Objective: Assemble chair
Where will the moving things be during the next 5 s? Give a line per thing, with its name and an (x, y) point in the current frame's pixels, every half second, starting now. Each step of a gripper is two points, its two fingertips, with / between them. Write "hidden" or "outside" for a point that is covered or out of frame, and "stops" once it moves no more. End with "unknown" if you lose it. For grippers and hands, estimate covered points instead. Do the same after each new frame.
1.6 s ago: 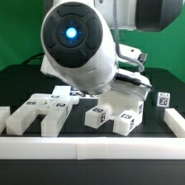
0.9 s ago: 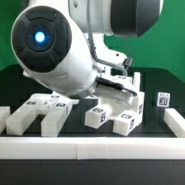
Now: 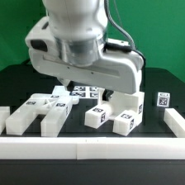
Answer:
gripper: (72, 91)/(102, 98) (69, 89)/(100, 94) (57, 94)/(91, 96) (46, 96)/(80, 96) (36, 102)/(70, 102) (33, 103)/(67, 104) (36, 110)/(68, 111) (35, 113)/(67, 114) (38, 120)/(69, 121) (39, 124)/(70, 125) (41, 125)/(72, 126)

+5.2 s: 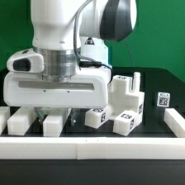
white chair backrest: (43, 112) (39, 111) (38, 102) (35, 83) (40, 74) (48, 69) (59, 66) (79, 53) (95, 56) (110, 59) (121, 61)
gripper: (44, 125)/(68, 126) (45, 124)/(59, 125) (44, 114)/(58, 115) (42, 87)/(57, 87) (41, 89)/(56, 88) (49, 79)/(63, 80) (53, 74)/(65, 76) (80, 59)/(93, 60) (90, 61)/(103, 62) (116, 65)/(129, 66) (120, 68)/(133, 70)

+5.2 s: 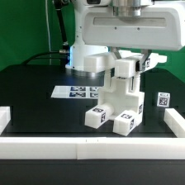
white chair backrest: (124, 61) (125, 63) (124, 67) (123, 71) (120, 79) (119, 82) stops
white chair seat with legs: (117, 106) (117, 106) (117, 106) (116, 106) (114, 105) stops
gripper: (124, 69)/(138, 70) (125, 71)/(139, 72) (125, 75)/(138, 77) (124, 80)/(137, 82) (121, 88)/(135, 90) (120, 91)/(133, 94) (118, 91)/(135, 94) (112, 90)/(142, 95) (114, 78)/(144, 82) (127, 54)/(157, 56) (128, 55)/(157, 57)

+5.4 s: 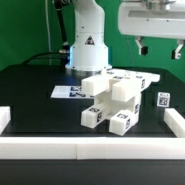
white chair backrest: (119, 83) (119, 83) (119, 83) (119, 83) (119, 83) (119, 83) (119, 83) (115, 84) (111, 86) (107, 87) (105, 88)
white chair seat with legs: (113, 106) (113, 106) (113, 106) (113, 106) (113, 106) (113, 106) (113, 106) (109, 108) (104, 110) (100, 112) (98, 113)
gripper: (146, 55)/(172, 58) (157, 58)/(182, 62) (160, 63)/(183, 67) (160, 76)/(183, 82) (157, 82)/(180, 88) (157, 82)/(180, 88) (153, 83)/(176, 89) (148, 83)/(173, 88) (144, 83)/(170, 88) (140, 85)/(166, 90) (139, 85)/(165, 90)

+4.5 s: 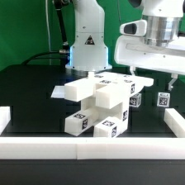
white cube nut with tags: (164, 100) (164, 100) (164, 100) (164, 100) (164, 100) (164, 100) (164, 100) (164, 100) (165, 100) (166, 93) (164, 78)
gripper: (140, 85)/(166, 90) (139, 85)/(165, 90) (143, 82)/(170, 86) (156, 81)/(183, 83) (155, 83)/(182, 85) (157, 90)/(182, 92) (155, 95)/(180, 98) (154, 99)/(179, 102) (162, 100)/(173, 102) (161, 96)/(172, 97) (161, 72)/(172, 72)

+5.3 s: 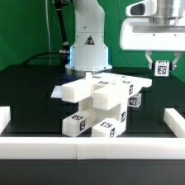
white cube nut with tags: (162, 69) (161, 69) (147, 57) (136, 59) (128, 61) (122, 65) (121, 69) (122, 70) (121, 70) (121, 71) (120, 71)
gripper: (157, 69)/(169, 70) (155, 69)/(168, 70) (141, 58)/(154, 58) (129, 61)/(143, 60) (120, 63)/(134, 62) (112, 67)/(127, 67) (112, 71)/(127, 71) (114, 72)/(128, 72) (113, 72)/(127, 72) stops

